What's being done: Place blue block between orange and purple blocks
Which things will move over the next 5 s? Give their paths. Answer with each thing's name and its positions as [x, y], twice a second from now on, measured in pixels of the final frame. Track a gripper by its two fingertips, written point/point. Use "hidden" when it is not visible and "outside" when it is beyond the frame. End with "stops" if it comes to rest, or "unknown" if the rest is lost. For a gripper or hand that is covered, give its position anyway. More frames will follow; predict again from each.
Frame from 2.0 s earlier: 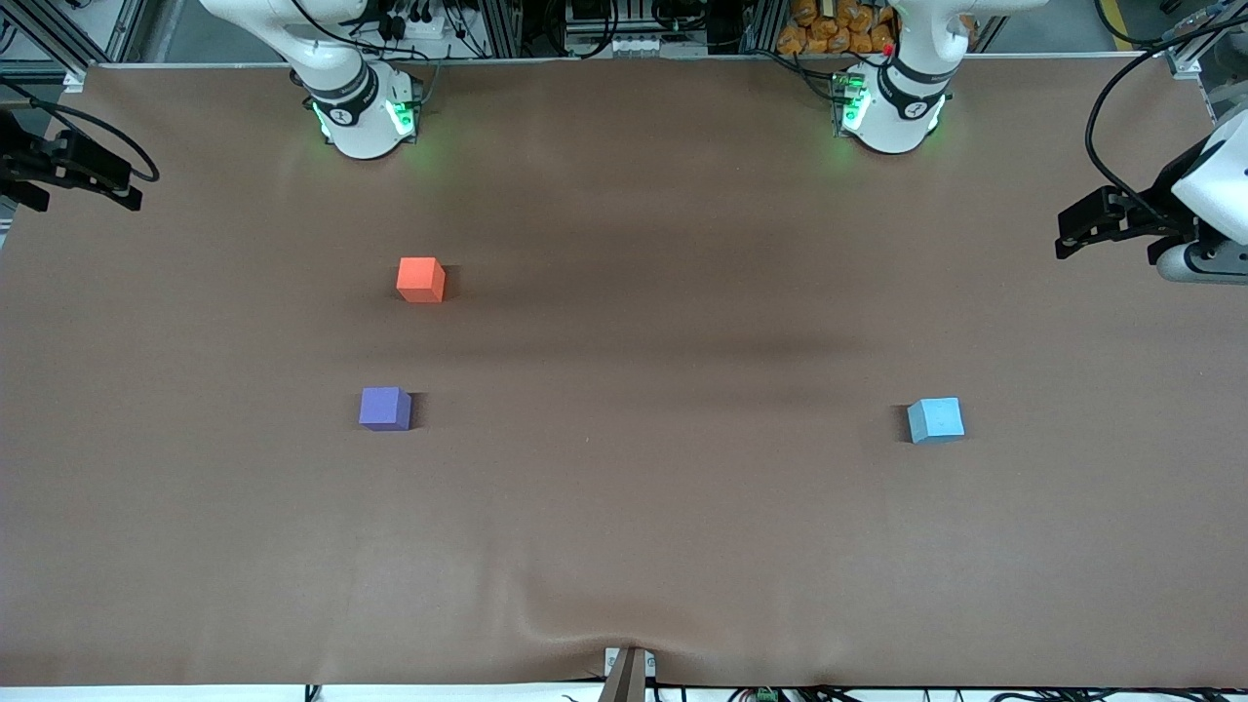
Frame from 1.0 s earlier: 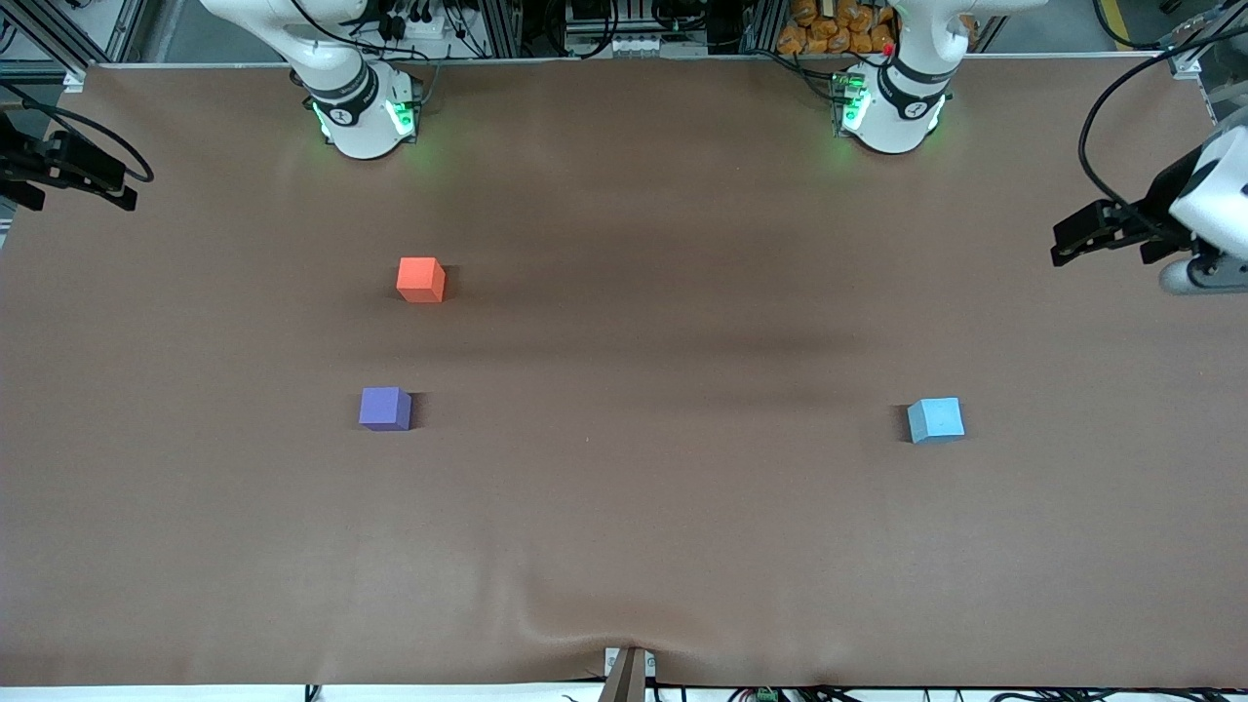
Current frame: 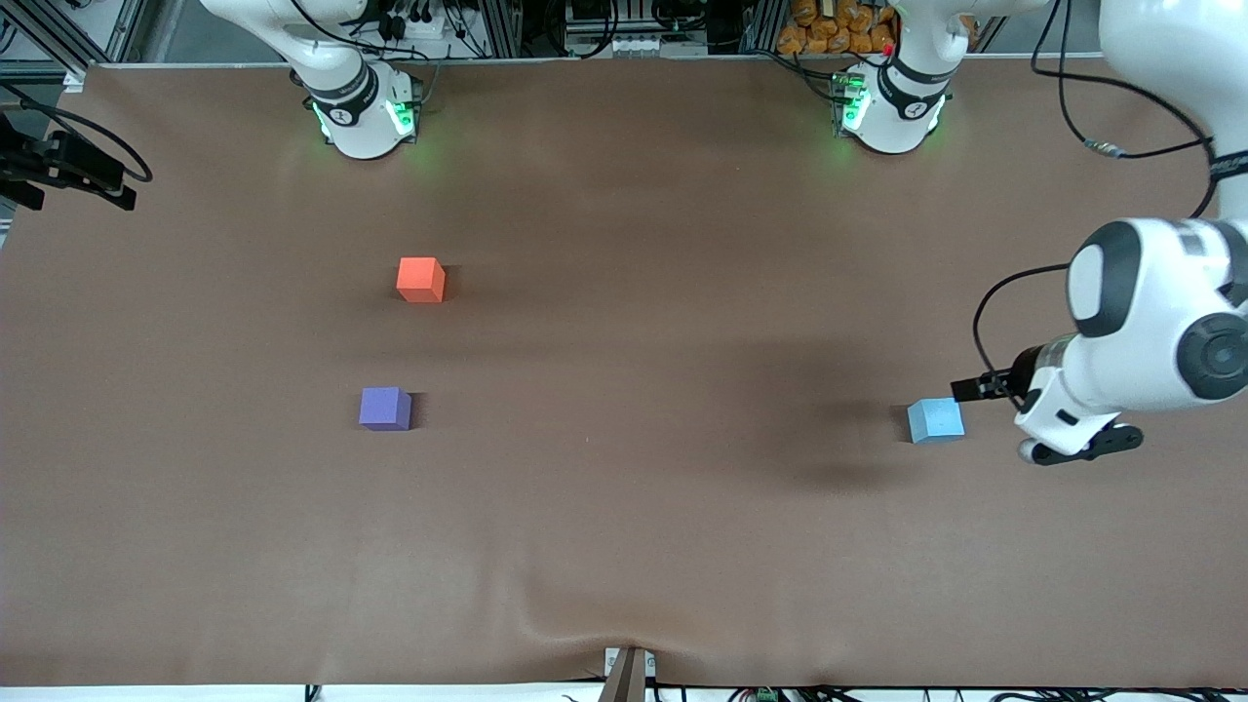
light blue block: [936, 419] [936, 419] [936, 419] [936, 419] [928, 413] [888, 381] [848, 350] [728, 316] [633, 295] [612, 297] [603, 298]
robot's left gripper: [961, 389]/[1022, 376] [940, 408]/[996, 397] [924, 411]/[980, 406] [913, 417]/[967, 413] [921, 425]/[953, 423] [941, 398]/[976, 395] [862, 352]/[898, 346] [700, 300]/[733, 294] [588, 289]/[618, 287] [587, 295]/[614, 293] [566, 295]/[614, 293]

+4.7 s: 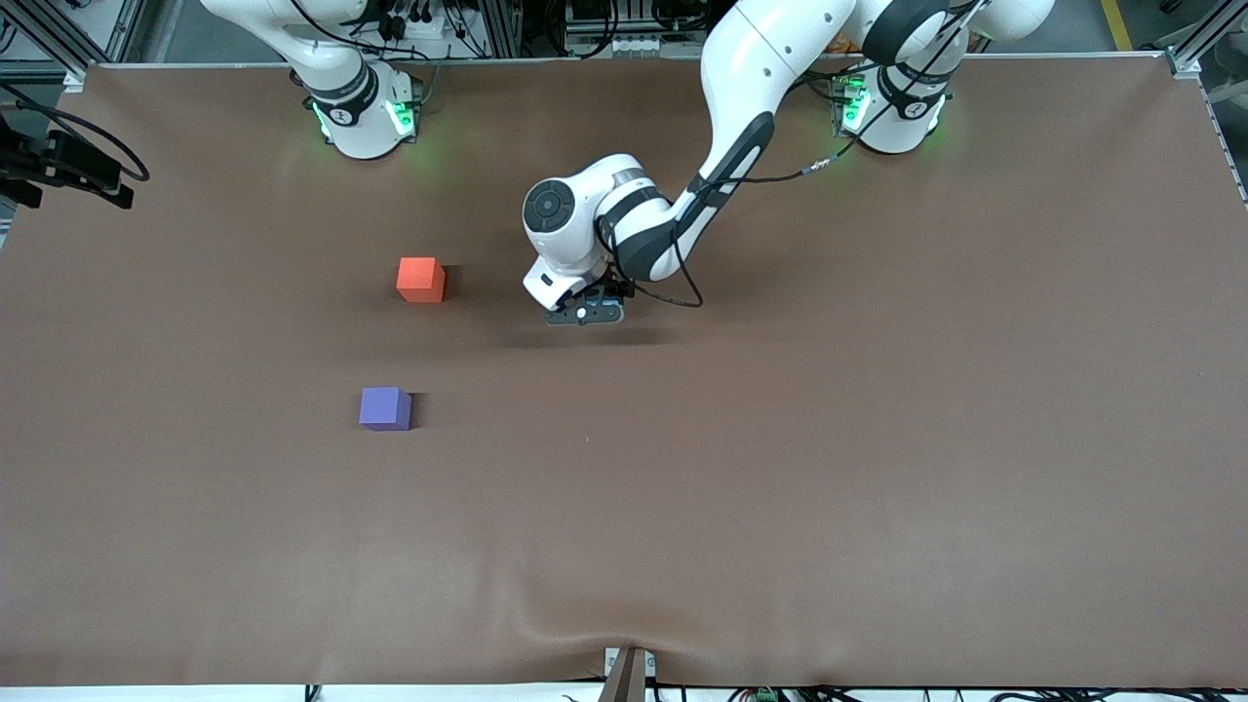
light blue block: [603, 298] [603, 298] [603, 298] [603, 298] [603, 298] [603, 298] [603, 298] [603, 298] [603, 298] [545, 308] [460, 323]
robot's left gripper: [586, 297]/[618, 296] [568, 293]/[622, 290] [720, 329]/[788, 315] [848, 333]/[922, 320] [960, 314]/[1039, 313] [1013, 292]/[1090, 298] [964, 261]/[1037, 269] [1010, 206]/[1093, 214] [1024, 199]/[1111, 208] [1033, 202]/[1122, 212] [1024, 228]/[1108, 238]
robot's right gripper: [42, 199]/[127, 200] [50, 206]/[134, 207] [130, 268]/[201, 267] [280, 287]/[343, 284] [474, 299]/[533, 302] [551, 305]/[605, 306] [574, 299]/[624, 298] [572, 300]/[621, 301] [589, 299]/[619, 299] [520, 314]/[551, 317] [382, 332]/[409, 333]

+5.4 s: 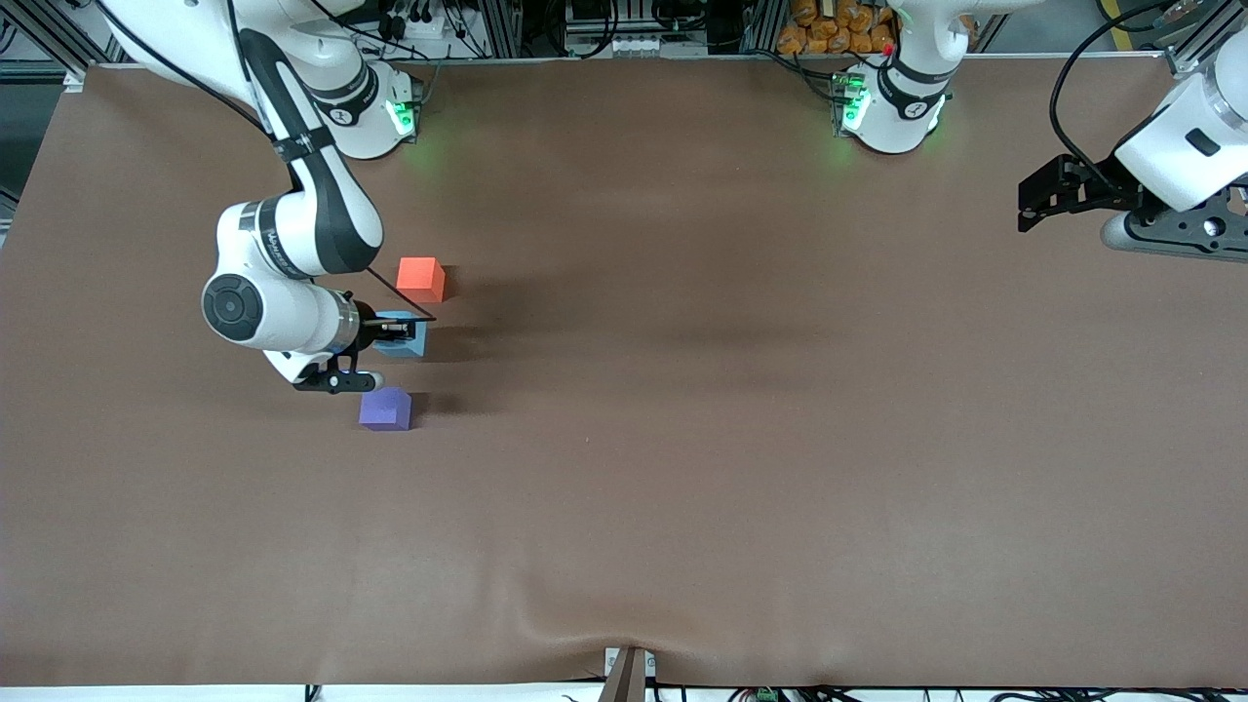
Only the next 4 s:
robot's left gripper: [1023, 226]/[1109, 235] [1022, 225]/[1108, 235] [1016, 224]/[1103, 234] [1048, 230]/[1135, 236] [1062, 236]/[1150, 240] [1061, 233]/[1149, 238] [1057, 230]/[1144, 235] stops
robot's right gripper: [383, 333]/[409, 333] [384, 339]/[409, 339] [388, 342]/[413, 342] [369, 338]/[414, 339] [280, 361]/[338, 361] [172, 339]/[239, 336] [67, 246]/[148, 246] [80, 228]/[155, 230] [59, 234]/[142, 229]

